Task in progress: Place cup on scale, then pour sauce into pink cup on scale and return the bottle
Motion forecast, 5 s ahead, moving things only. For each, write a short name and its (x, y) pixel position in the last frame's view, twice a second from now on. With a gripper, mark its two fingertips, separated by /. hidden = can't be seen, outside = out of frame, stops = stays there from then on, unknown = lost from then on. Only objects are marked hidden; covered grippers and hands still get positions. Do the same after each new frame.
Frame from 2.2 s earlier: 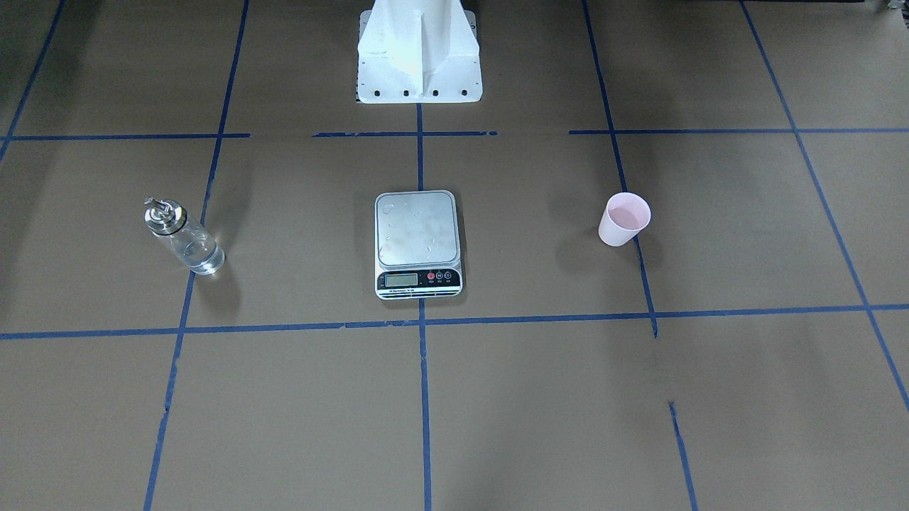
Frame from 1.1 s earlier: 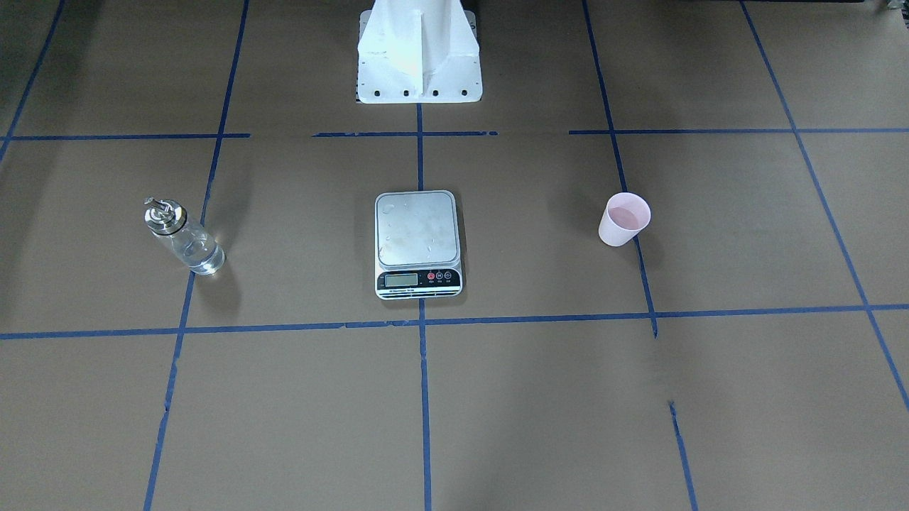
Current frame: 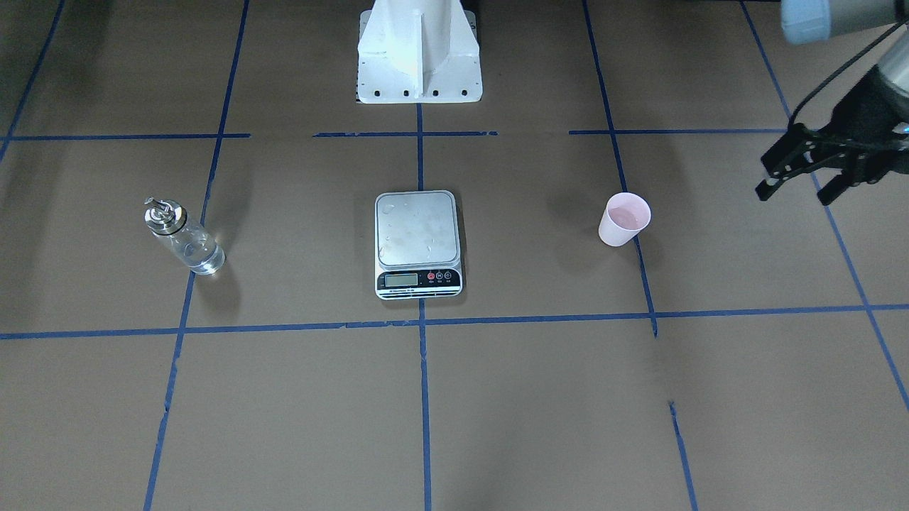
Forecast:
pink cup: (623, 220) (623, 220) (623, 220) (623, 220) (623, 220) (620, 215) (613, 207) (603, 200) (573, 197) (543, 194) (511, 193)
robot's left gripper: (820, 204)/(761, 199) (724, 201)/(676, 208) (689, 206)/(645, 216) (677, 211)/(633, 220) (670, 211)/(627, 220) (652, 214)/(621, 220) (634, 216)/(633, 216) (623, 197)/(621, 197) (600, 189)/(598, 189) (563, 179)/(561, 180) (532, 192)/(530, 193)
robot's right gripper: outside outside outside outside outside outside outside outside outside (10, 95)/outside (123, 122)/(64, 129)

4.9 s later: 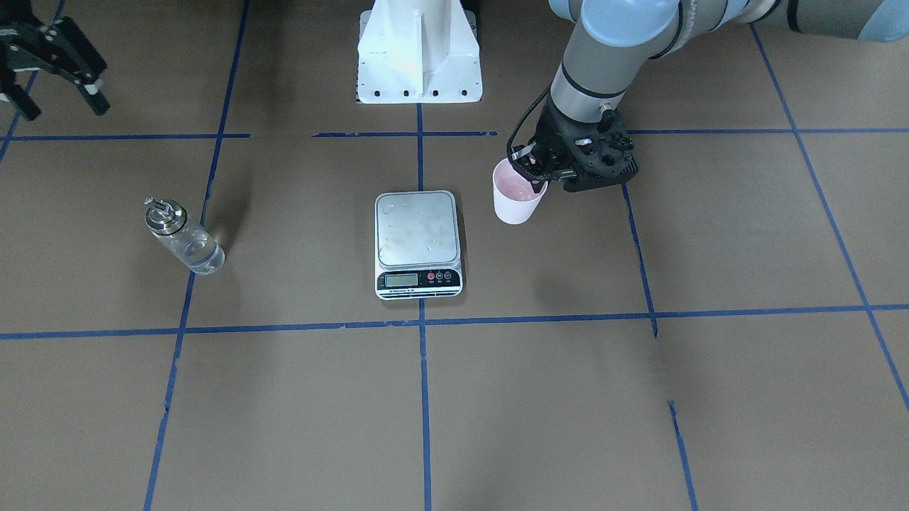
pink cup: (517, 192) (478, 204) (439, 216) (419, 220) stops
robot's left gripper: (536, 190)/(534, 190) (488, 200)/(486, 201) (446, 217)/(444, 218) (436, 218)/(434, 218) (439, 211)/(426, 214) (475, 205)/(428, 215) (525, 200)/(469, 207) (585, 208)/(527, 212) (646, 210)/(586, 210) (674, 214)/(612, 215) (679, 216)/(616, 216)
robot's right gripper: (105, 118)/(45, 126) (185, 136)/(125, 141) (217, 139)/(158, 145) (215, 150)/(158, 156) (214, 152)/(157, 158) (215, 162)/(158, 166) (224, 189)/(170, 194) (217, 212)/(165, 216) (217, 221)/(165, 225) (225, 234)/(174, 237) (227, 239)/(175, 242)

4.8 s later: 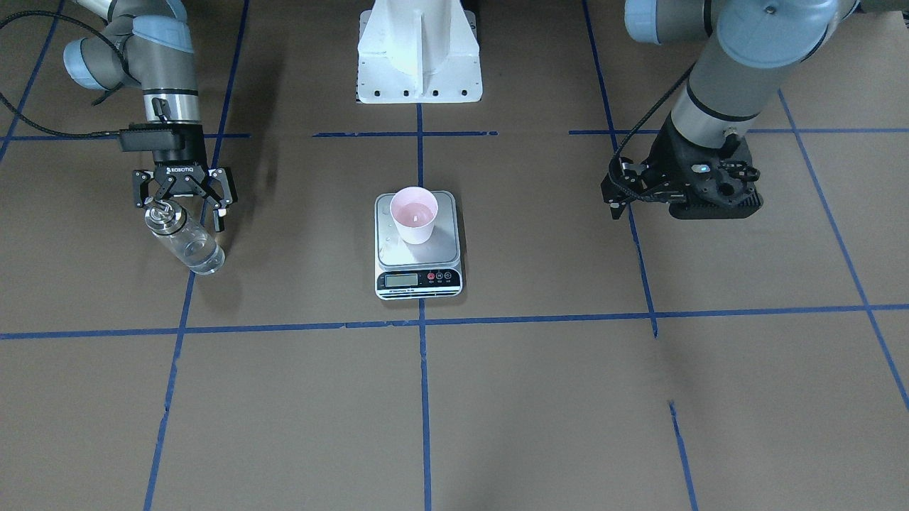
clear glass bottle with metal spout: (186, 238) (186, 238) (186, 238) (185, 237) (184, 236) (187, 232) (193, 226) (217, 219) (243, 212) (267, 206) (288, 201)
robot's left gripper: (678, 215)/(616, 216) (679, 216)/(617, 217) (678, 217)/(616, 218) (677, 217)/(615, 218) (677, 216)/(615, 216) (683, 215)/(620, 216) (723, 223)/(657, 221) (843, 234)/(768, 223) outside/(873, 222) outside outside
robot's right gripper: (228, 237)/(175, 240) (224, 247)/(171, 249) (225, 260)/(174, 261) (219, 264)/(182, 266) (218, 261)/(179, 266) (218, 256)/(174, 263) (225, 256)/(176, 262) (254, 248)/(208, 251) (265, 244)/(222, 241) (279, 236)/(240, 230) (299, 232)/(268, 222)

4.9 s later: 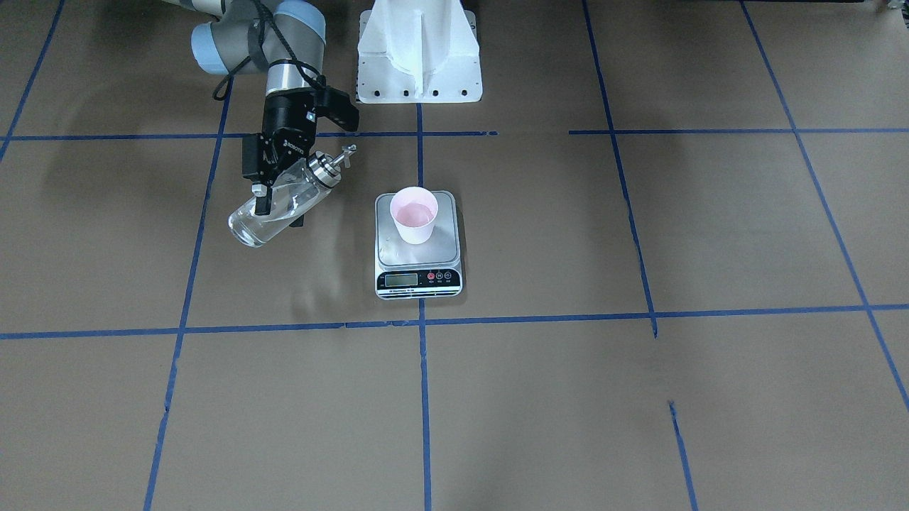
clear glass bottle with metal spout: (287, 200) (295, 208) (304, 216) (305, 217) (305, 217) (304, 217) (304, 216) (305, 215) (307, 209) (310, 201) (313, 193)
robot's right gripper: (297, 231)/(264, 221) (308, 242)/(282, 229) (308, 248)/(287, 234) (303, 249)/(289, 233) (298, 248)/(290, 231) (298, 248)/(291, 231) (298, 247)/(291, 230) (299, 246)/(292, 229) (307, 244)/(298, 226) (315, 242)/(300, 224) (325, 234)/(295, 217)

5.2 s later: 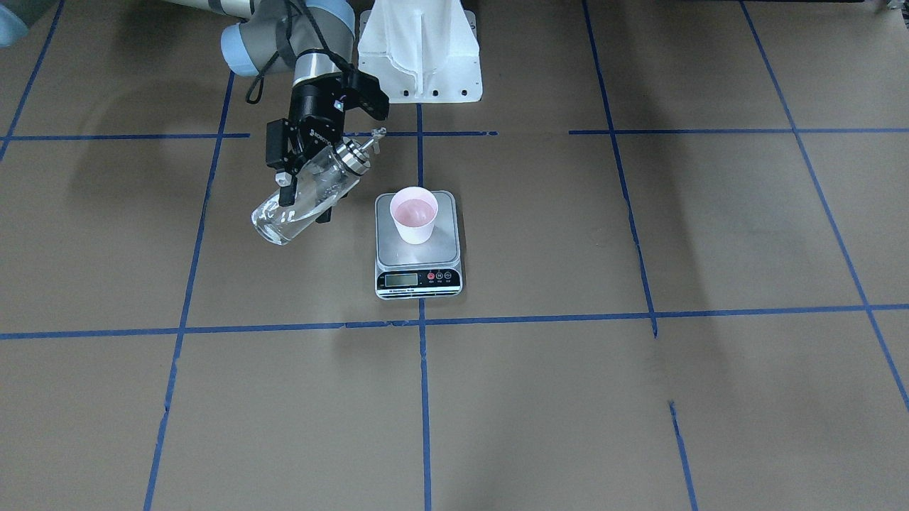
clear glass bottle with metal spout: (314, 190) (264, 198) (214, 207) (177, 216) (175, 227) (173, 237) (171, 246) stops
robot's right gripper: (320, 226)/(284, 212) (273, 220)/(224, 217) (245, 235)/(200, 234) (203, 249)/(161, 246) (203, 269)/(166, 266) stops

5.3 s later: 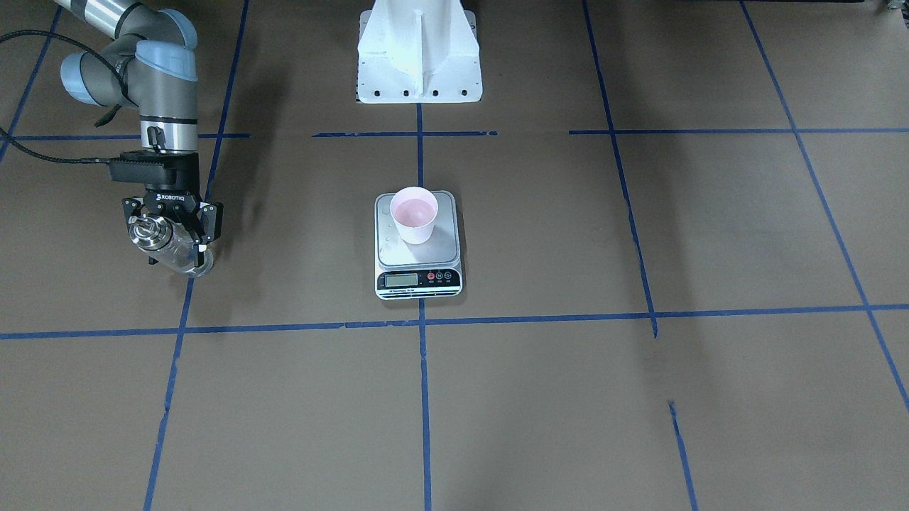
robot's right gripper: (206, 271)/(167, 269) (212, 266)/(159, 263) (202, 243)/(149, 241) (220, 219)/(169, 220) (213, 190)/(161, 192) (177, 146)/(118, 142) (96, 136)/(23, 136) outside outside outside outside

